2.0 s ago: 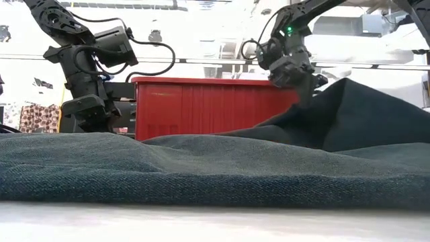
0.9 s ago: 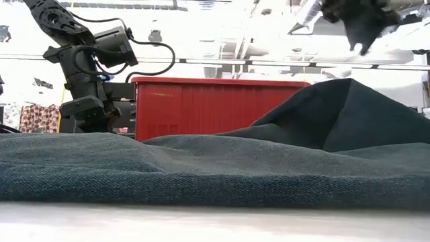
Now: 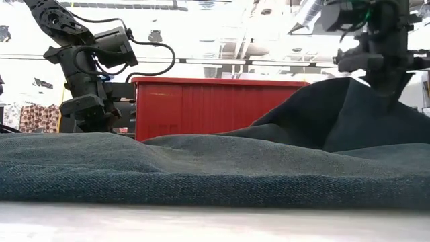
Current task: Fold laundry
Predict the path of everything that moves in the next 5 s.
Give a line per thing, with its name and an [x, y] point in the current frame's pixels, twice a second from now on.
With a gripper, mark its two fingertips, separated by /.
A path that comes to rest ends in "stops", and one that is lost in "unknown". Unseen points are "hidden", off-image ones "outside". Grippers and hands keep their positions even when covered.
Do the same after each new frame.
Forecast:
dark blue jeans: [228, 160] [235, 149] [233, 149] [232, 152] [226, 159] [223, 163] stops
robot's left gripper: [111, 154]/[111, 154] [111, 154]/[111, 154] [111, 154]/[111, 154] [112, 154]/[112, 154] [111, 154]/[111, 154] [108, 155]/[108, 155] [111, 154]/[111, 154] [112, 153]/[112, 153] [149, 116]/[149, 116] [115, 124]/[118, 125] [99, 144]/[103, 146]
robot's right gripper: [387, 113]/[389, 113] [372, 31]/[373, 31] [371, 5]/[373, 6] [348, 46]/[349, 46] [349, 72]/[350, 72] [356, 92]/[357, 92] [355, 81]/[356, 81] [347, 99]/[351, 97] [340, 108]/[348, 103] [337, 94]/[344, 90] [334, 93]/[340, 89]

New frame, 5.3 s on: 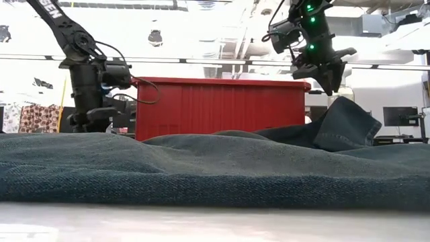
robot's left gripper: [88, 156]/[94, 156] [101, 142]/[101, 142] [94, 130]/[94, 130] [96, 129]/[101, 125] [101, 115]/[106, 114] [92, 138]/[94, 138] [92, 141]/[94, 139] [90, 140]/[90, 140] stops
robot's right gripper: [334, 93]/[340, 89] [330, 91]/[336, 87] [328, 85]/[328, 85] [321, 87]/[323, 85] [314, 88]/[317, 86] [313, 89]/[315, 87] [297, 87]/[297, 85] [273, 101]/[271, 100] [281, 132]/[273, 129] [285, 131]/[277, 127] [290, 136]/[287, 135]

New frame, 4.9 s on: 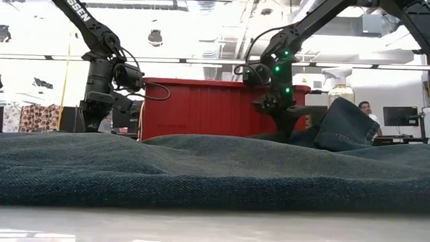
dark blue jeans: [220, 166] [220, 166] [223, 157] [223, 160] [222, 166] [224, 160] [233, 142] [242, 124] [238, 110] [227, 102] [219, 101]
red plastic bin: [224, 112] [224, 112] [224, 97] [225, 107] [226, 112] [226, 112] [226, 112] [226, 112] [226, 112] hidden hidden
robot's left gripper: [90, 140]/[90, 140] [88, 137]/[88, 137] [97, 116]/[97, 116] [97, 122]/[97, 122] [86, 121]/[86, 121] [94, 109]/[94, 109] [111, 85]/[111, 85] [107, 67]/[107, 67] [81, 52]/[81, 52] [49, 37]/[49, 37] [16, 17]/[16, 17]
robot's right gripper: [289, 136]/[283, 134] [291, 130]/[291, 130] [298, 99]/[298, 99] [297, 115]/[297, 115] [312, 132]/[312, 132] [303, 98]/[303, 98] [299, 64]/[299, 64] [307, 27]/[307, 27] outside outside outside

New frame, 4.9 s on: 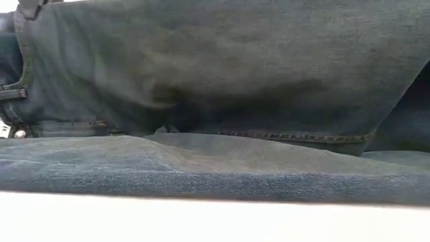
dark blue jeans: [219, 101] [217, 103] [216, 106] [223, 126] [228, 140] [228, 141] [234, 155] [242, 147] [249, 141] stops
robot's left gripper: [19, 20]/[19, 20] outside outside outside outside outside outside outside [59, 148]/[59, 148] [95, 91]/[95, 91] [36, 129]/[36, 129]
robot's right gripper: outside outside outside outside outside outside outside outside [364, 82]/[364, 81] [346, 84]/[346, 84] [358, 82]/[358, 82]

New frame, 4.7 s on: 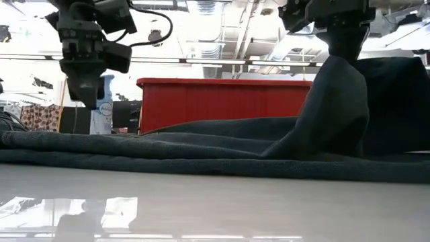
robot's left gripper: [92, 106]/[92, 106] [12, 144]/[12, 144] outside outside outside outside outside outside outside outside outside
robot's right gripper: [341, 85]/[341, 85] [383, 76]/[383, 76] outside outside outside outside outside [398, 127]/[424, 127] [394, 156]/[418, 157] [389, 138]/[390, 138] outside

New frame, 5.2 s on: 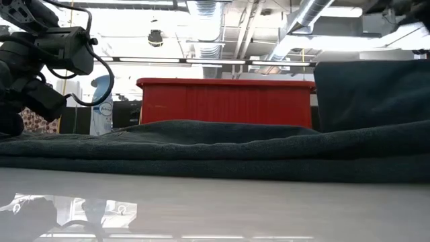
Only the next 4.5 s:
dark blue jeans: [253, 143] [255, 141] [250, 149] stops
robot's right gripper: outside outside outside outside outside outside/[287, 8] [305, 78]/[300, 85] [311, 106]/[306, 112] [352, 146]/[344, 152] [357, 151]/[354, 152]

